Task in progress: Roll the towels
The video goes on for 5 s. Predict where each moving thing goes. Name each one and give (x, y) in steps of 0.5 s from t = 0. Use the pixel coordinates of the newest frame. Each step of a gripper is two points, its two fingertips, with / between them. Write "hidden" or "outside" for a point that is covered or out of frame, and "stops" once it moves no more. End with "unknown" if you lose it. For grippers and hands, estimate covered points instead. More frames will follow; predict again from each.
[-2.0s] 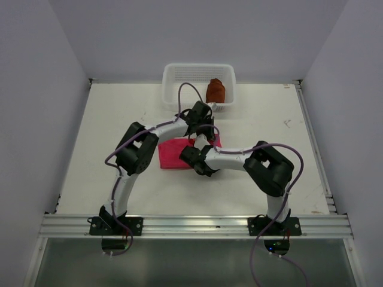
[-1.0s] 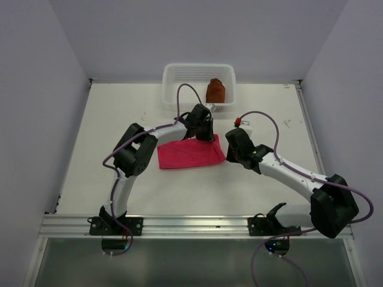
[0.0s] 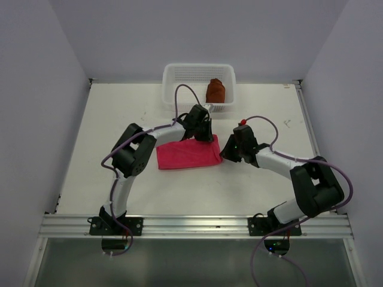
robot's left gripper: (213, 140)/(213, 140) (212, 140)/(212, 140) (211, 140)/(211, 140) (211, 140)/(211, 140) (208, 141)/(208, 141) (206, 139)/(210, 139) (207, 134)/(212, 133) (208, 132)/(213, 132) (203, 127)/(208, 126) (202, 128)/(207, 127) (203, 135)/(205, 135)
robot's right gripper: (220, 155)/(223, 156) (216, 155)/(220, 157) (213, 158)/(218, 160) (213, 160)/(214, 160) (213, 160)/(214, 160) (216, 162)/(217, 161) (218, 163)/(219, 163) (216, 162)/(218, 162) (214, 162)/(215, 162) (211, 164)/(211, 163) (210, 164)/(210, 164)

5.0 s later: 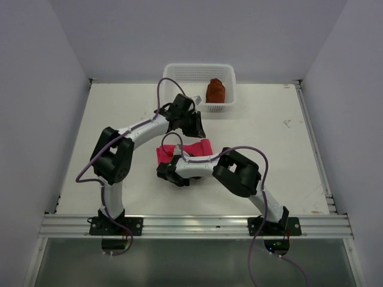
robot's left gripper: (203, 136)/(205, 136) (210, 144)/(211, 144) (205, 150)/(206, 150) stops
robot's right gripper: (210, 164)/(210, 164) (210, 165)/(211, 164) (211, 165)/(211, 164) (210, 166)/(212, 164) (210, 167)/(216, 163) (205, 167)/(216, 162) (216, 160)/(222, 161) (210, 156)/(215, 158) (209, 158)/(215, 160) (209, 159)/(217, 161) (210, 159)/(211, 159)

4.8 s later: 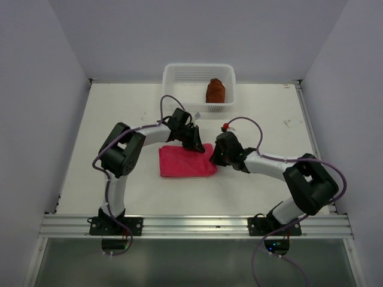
robot's left gripper: (204, 151)/(204, 151) (199, 146)/(201, 145) (198, 141)/(199, 140) (199, 140)/(201, 139) (201, 143)/(202, 143) (203, 146)/(204, 146) (203, 149)/(204, 149) stops
robot's right gripper: (211, 160)/(212, 160) (208, 157)/(209, 157) (209, 158)/(210, 157) (203, 160)/(204, 159) (203, 160)/(204, 159) (203, 160)/(204, 160) (204, 161)/(204, 159) (205, 162)/(209, 159) (204, 159)/(212, 156) (208, 159)/(217, 157) (212, 164)/(220, 164)

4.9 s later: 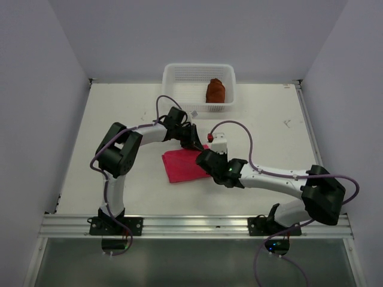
pink towel: (188, 164) (188, 164) (187, 164) (190, 163) (194, 162) stops
robot's left gripper: (203, 150)/(203, 150) (203, 150)/(203, 150) (203, 150)/(203, 150) (204, 145)/(205, 145) (200, 144)/(201, 144) (182, 160)/(185, 160) (178, 171)/(183, 171) (179, 173)/(183, 173) (182, 177)/(182, 177) (179, 177)/(179, 177) (174, 183)/(176, 183)
robot's right gripper: (210, 163)/(218, 162) (207, 166)/(216, 167) (206, 168)/(211, 169) (208, 168)/(210, 168) (216, 166)/(218, 166) stops

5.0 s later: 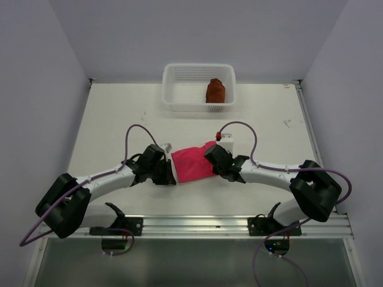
robot's left gripper: (174, 183)/(176, 183) (175, 167)/(178, 166) (175, 147)/(178, 146) (182, 140)/(185, 139) (192, 143)/(194, 142) (201, 149)/(203, 148) (200, 153)/(203, 152) stops
robot's right gripper: (217, 165)/(219, 165) (215, 167)/(217, 167) (213, 166)/(214, 166) (209, 168)/(210, 167) (208, 168)/(209, 167) (208, 168)/(209, 167) (208, 168)/(209, 167) (205, 170)/(209, 166) (204, 171)/(210, 166) (207, 171)/(214, 167) (204, 172)/(214, 167)

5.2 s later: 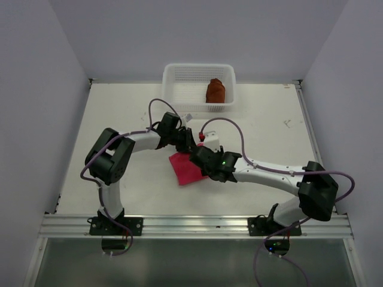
robot's left gripper: (198, 153)/(199, 152) (197, 154)/(198, 153) (194, 157)/(195, 156) (191, 155)/(192, 155) (190, 145)/(191, 145) (195, 148)/(196, 148) (195, 157)/(196, 156) stops
robot's right gripper: (206, 167)/(217, 164) (205, 166)/(216, 165) (202, 170)/(211, 169) (202, 171)/(207, 170) (202, 170)/(206, 169) (199, 173)/(203, 170) (197, 174)/(205, 170) (194, 169)/(206, 164) (196, 168)/(210, 167) (194, 172)/(207, 172) (197, 173)/(203, 172)

